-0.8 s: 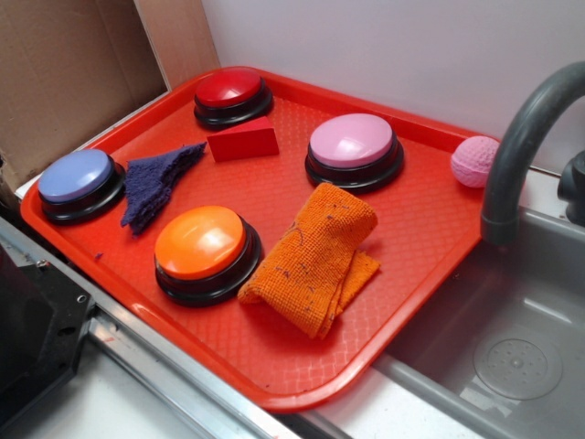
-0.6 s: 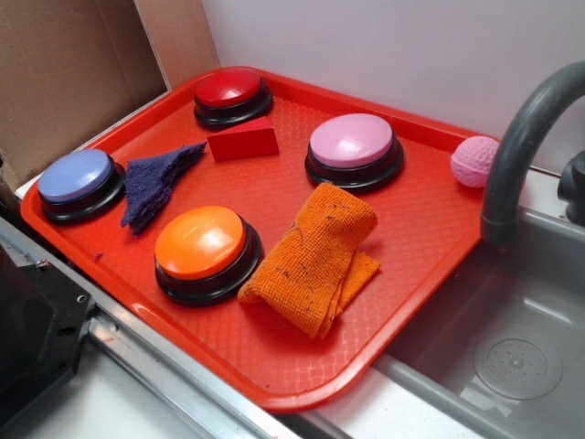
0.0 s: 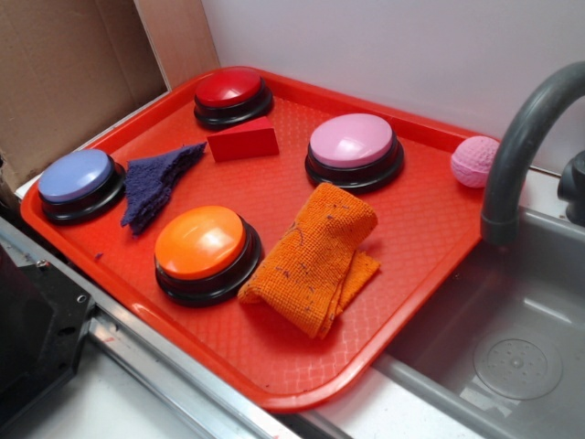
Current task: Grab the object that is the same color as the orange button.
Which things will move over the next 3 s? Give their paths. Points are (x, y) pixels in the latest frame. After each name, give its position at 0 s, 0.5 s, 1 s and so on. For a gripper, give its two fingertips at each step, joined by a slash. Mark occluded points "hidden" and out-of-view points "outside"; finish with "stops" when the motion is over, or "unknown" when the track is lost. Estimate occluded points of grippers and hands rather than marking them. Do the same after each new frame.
orange cloth: (312, 261) (312, 261) (312, 261) (312, 261) (300, 246) (285, 228) (271, 209)
robot's right gripper: outside (134, 53)/(174, 79) (245, 126)/(288, 150) (306, 181)/(367, 207) (308, 209)/(361, 244) (302, 242)/(346, 283) (310, 245)/(327, 268)

